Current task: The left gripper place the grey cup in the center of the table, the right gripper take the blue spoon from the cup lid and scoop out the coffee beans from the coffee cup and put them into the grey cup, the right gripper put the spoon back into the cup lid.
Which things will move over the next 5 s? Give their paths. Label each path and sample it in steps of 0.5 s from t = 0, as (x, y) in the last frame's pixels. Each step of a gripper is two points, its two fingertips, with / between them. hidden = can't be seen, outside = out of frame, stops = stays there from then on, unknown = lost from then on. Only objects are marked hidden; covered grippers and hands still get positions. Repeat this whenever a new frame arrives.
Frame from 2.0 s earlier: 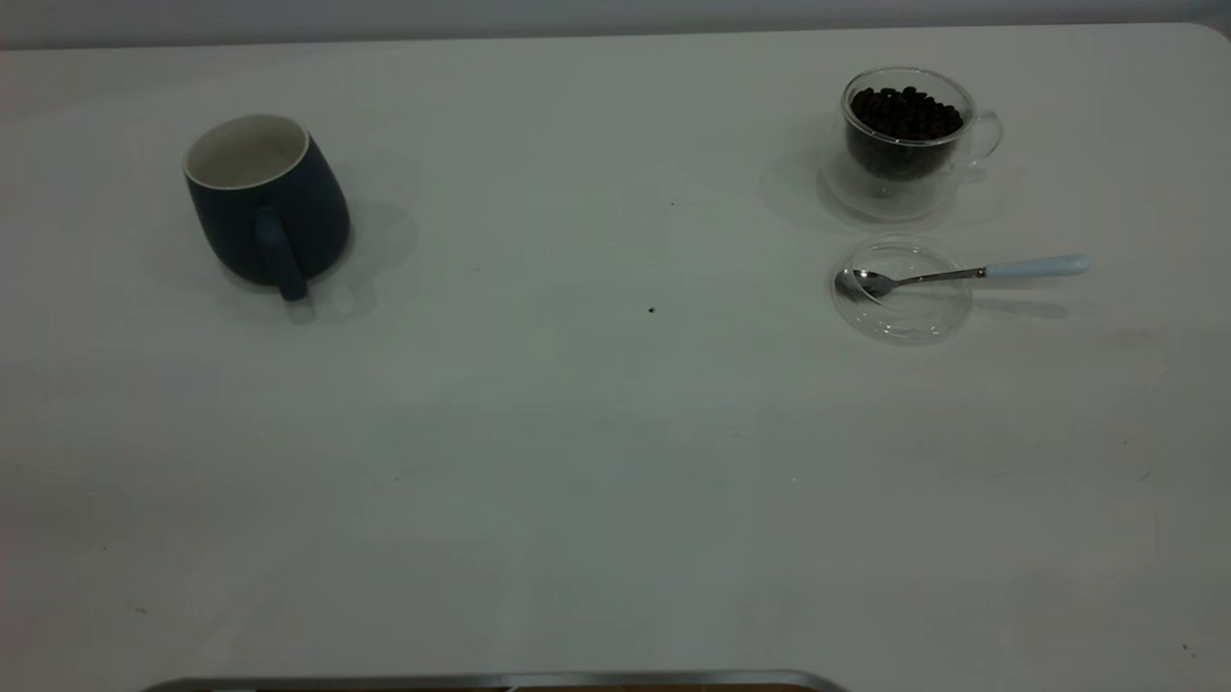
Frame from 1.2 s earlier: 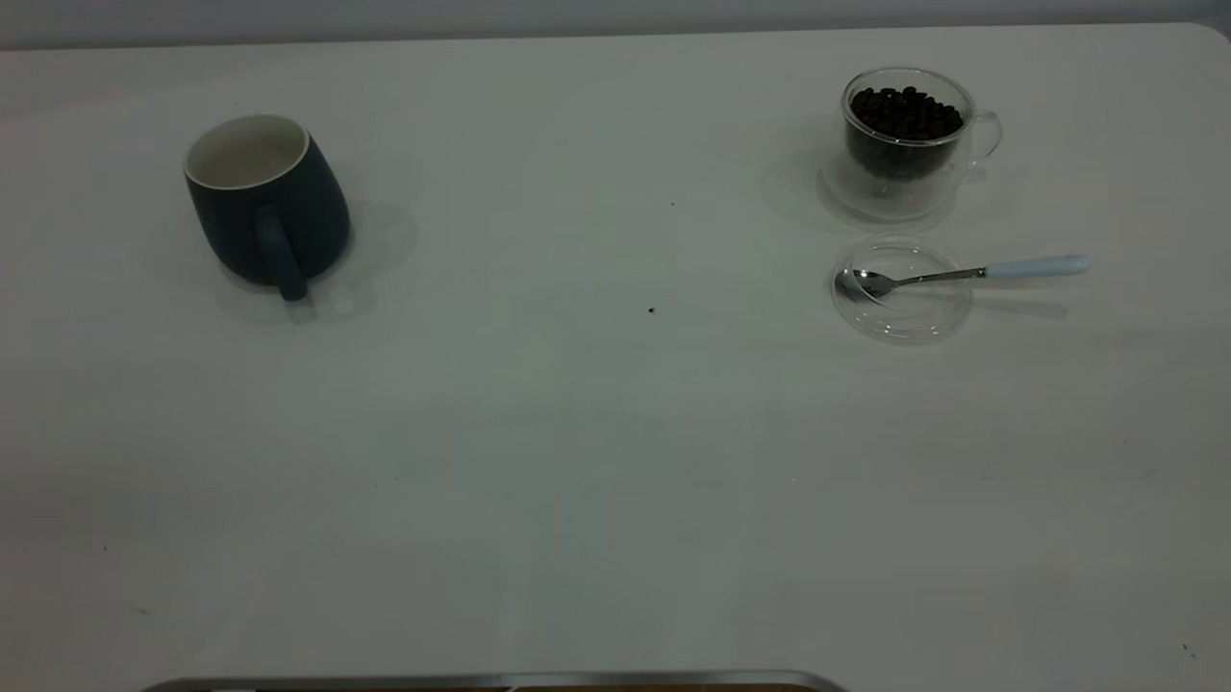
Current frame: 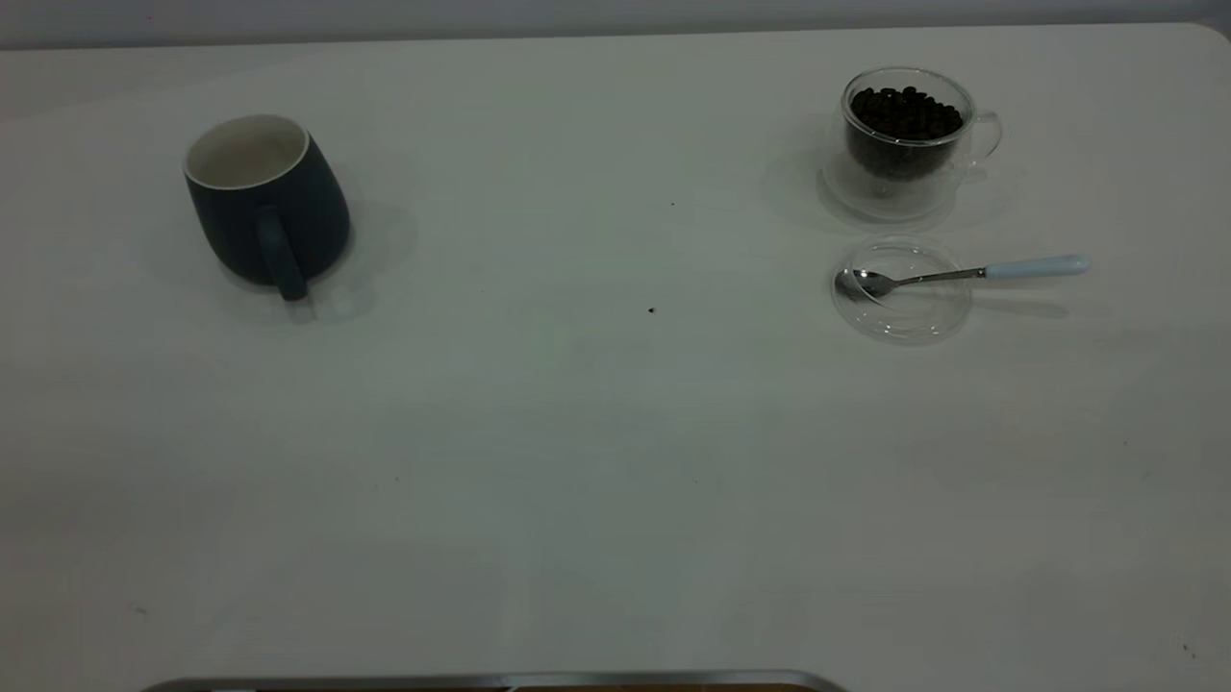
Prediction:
dark grey mug: (267, 204) (267, 204) (267, 204) (267, 204) (271, 203) (283, 200) (362, 195) (461, 189) (544, 182) (578, 179) (589, 179)
robot's left gripper: outside outside outside outside (8, 144)/(62, 182) (178, 163)/(194, 215) (272, 156)/(282, 211) (390, 186)/(392, 242) (475, 183)/(477, 241) (495, 177)/(498, 236) (490, 191)/(494, 249)

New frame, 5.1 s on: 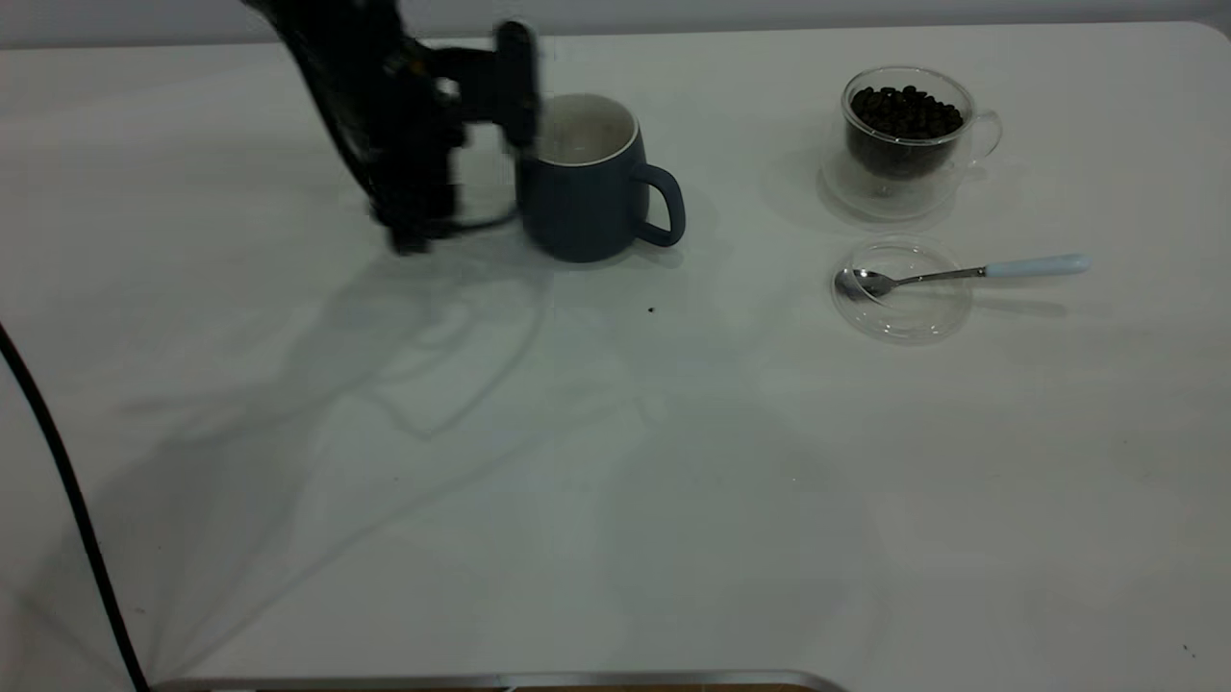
robot's left gripper: (455, 196)/(458, 253) outside outside outside outside outside outside outside outside stops

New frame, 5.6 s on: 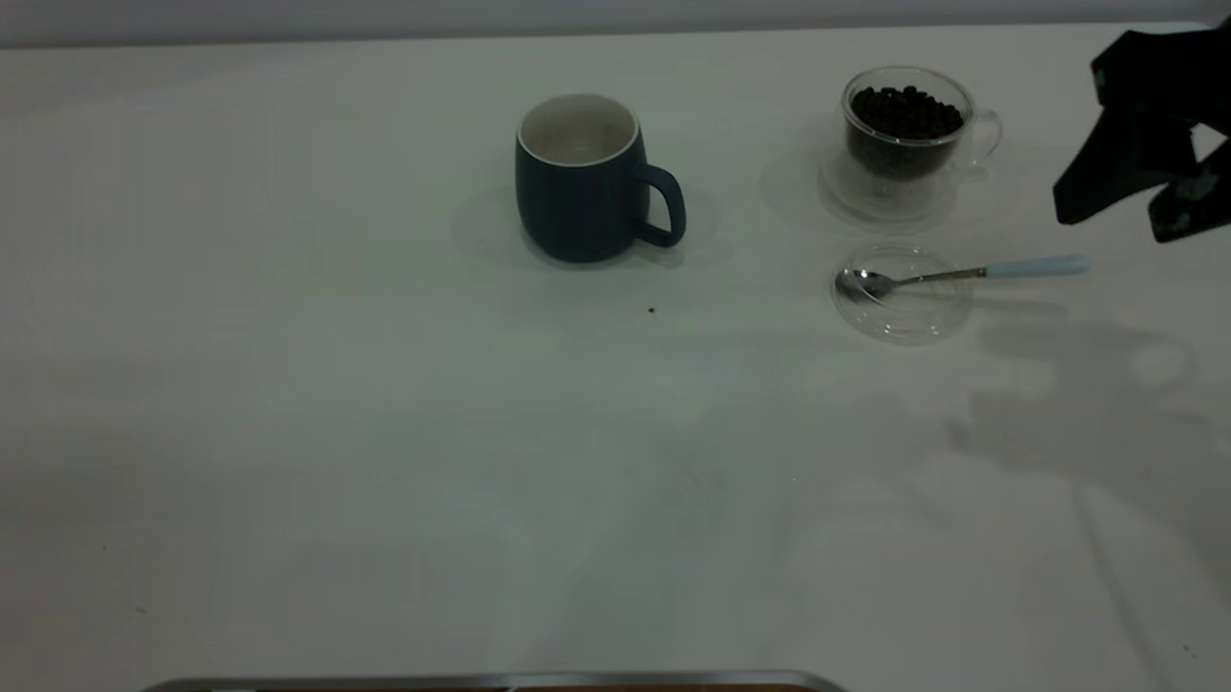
blue-handled spoon: (962, 275) (962, 275) (962, 275) (962, 275) (962, 275) (962, 275) (962, 275) (962, 275) (962, 275) (967, 249) (980, 191)
robot's right gripper: (1062, 241)/(1157, 255) (1140, 188)/(1226, 214) (1122, 224)/(1184, 264) (1068, 275)/(1114, 317) (1031, 290)/(1068, 337) (1024, 275)/(1057, 323) (1022, 274)/(1055, 322) (1018, 283)/(1050, 331) (993, 305)/(1025, 354) (994, 297)/(1021, 341) (998, 305)/(1003, 314)

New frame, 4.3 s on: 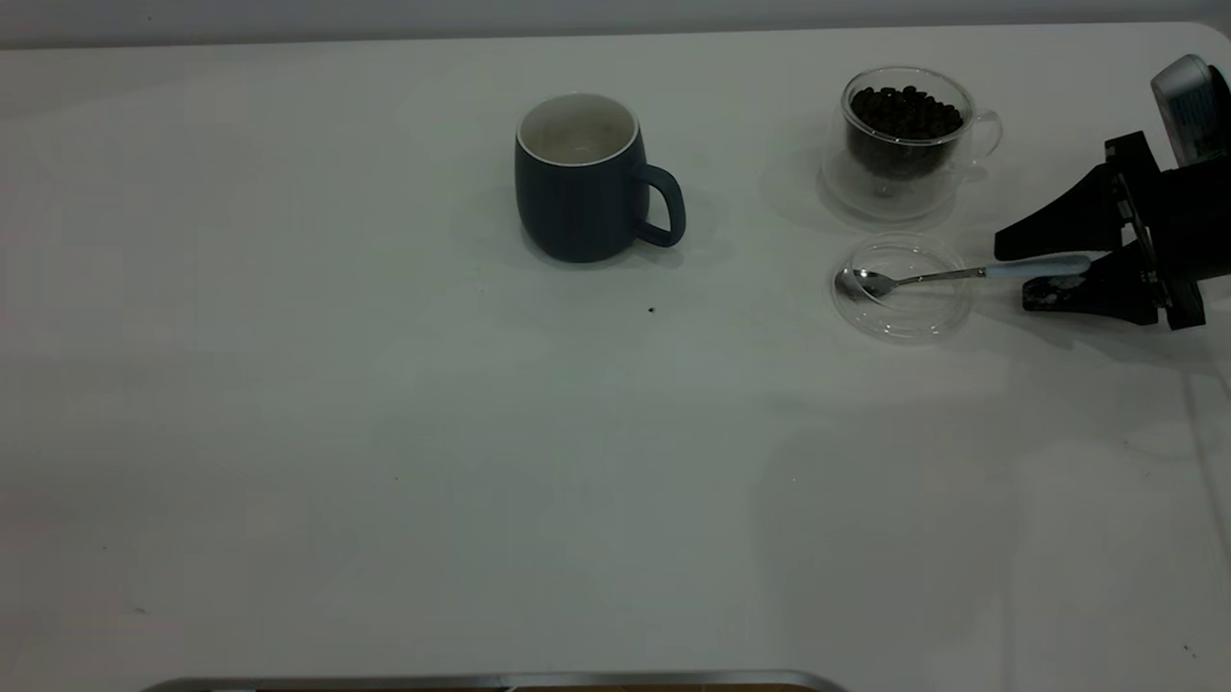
blue-handled spoon: (962, 275) (974, 217) (986, 158) (996, 110) (994, 105) (996, 98) (1011, 88) (1021, 66) (973, 47) (839, 35) (667, 54)
spoonful of coffee beans: (906, 115) (906, 115) (906, 115) (906, 115) (906, 115) (908, 113) (919, 104) (921, 79) (871, 59) (739, 51) (569, 71)
robot's right gripper: (992, 296)/(1022, 343) (999, 307)/(1015, 332) (1016, 303)/(1021, 312) (1062, 93)/(1066, 103) (1049, 70)/(1055, 79) (1024, 139)/(1030, 149) (1044, 124)/(1049, 135) (1072, 100)/(1075, 112) (1049, 86)/(1051, 99) (889, 75)/(892, 88) (722, 85)/(726, 99)

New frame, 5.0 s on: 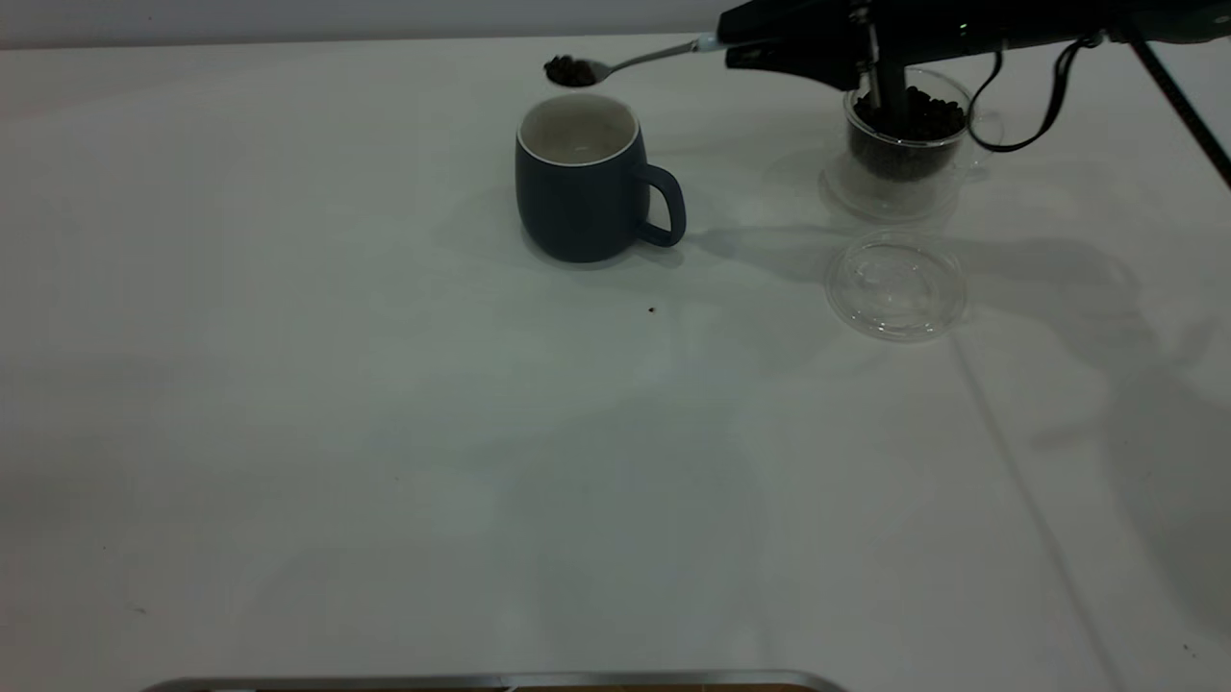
blue-handled spoon: (667, 54) (684, 73) (675, 70) hidden (917, 102) (927, 179) (985, 217) (998, 254) (981, 267) (966, 274) (958, 280)
spoonful of coffee beans: (569, 71) (598, 96) hidden hidden hidden hidden hidden hidden hidden hidden hidden
robot's right gripper: (722, 85)/(726, 99) (724, 105)/(730, 114) (710, 104)/(716, 108) (709, 70)/(715, 75) (904, 69)/(909, 77) (982, 216)/(986, 225) (1036, 256)/(1040, 266) (1036, 306)/(1040, 316) (1018, 313)/(1022, 324) (988, 312)/(993, 324) (985, 313)/(1006, 352)

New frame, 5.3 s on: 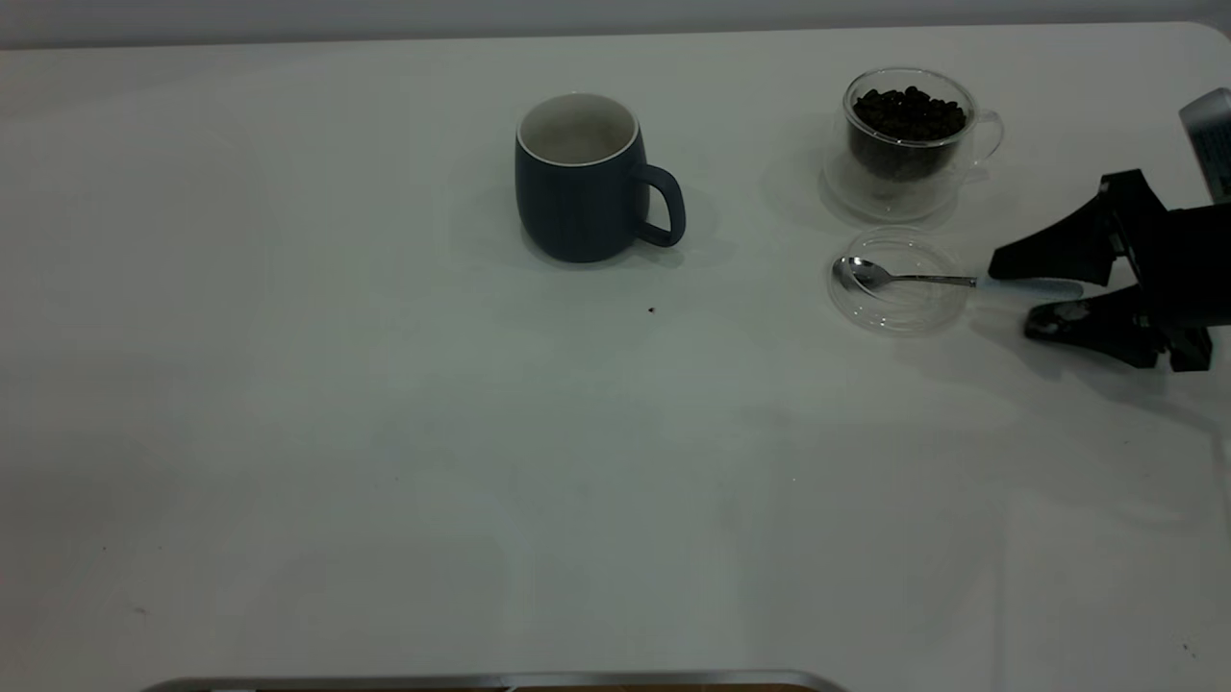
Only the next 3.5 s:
robot's right gripper: (982, 310)/(1015, 365) (1022, 253)/(1069, 300) (1000, 75)/(1066, 99) outside outside outside outside outside

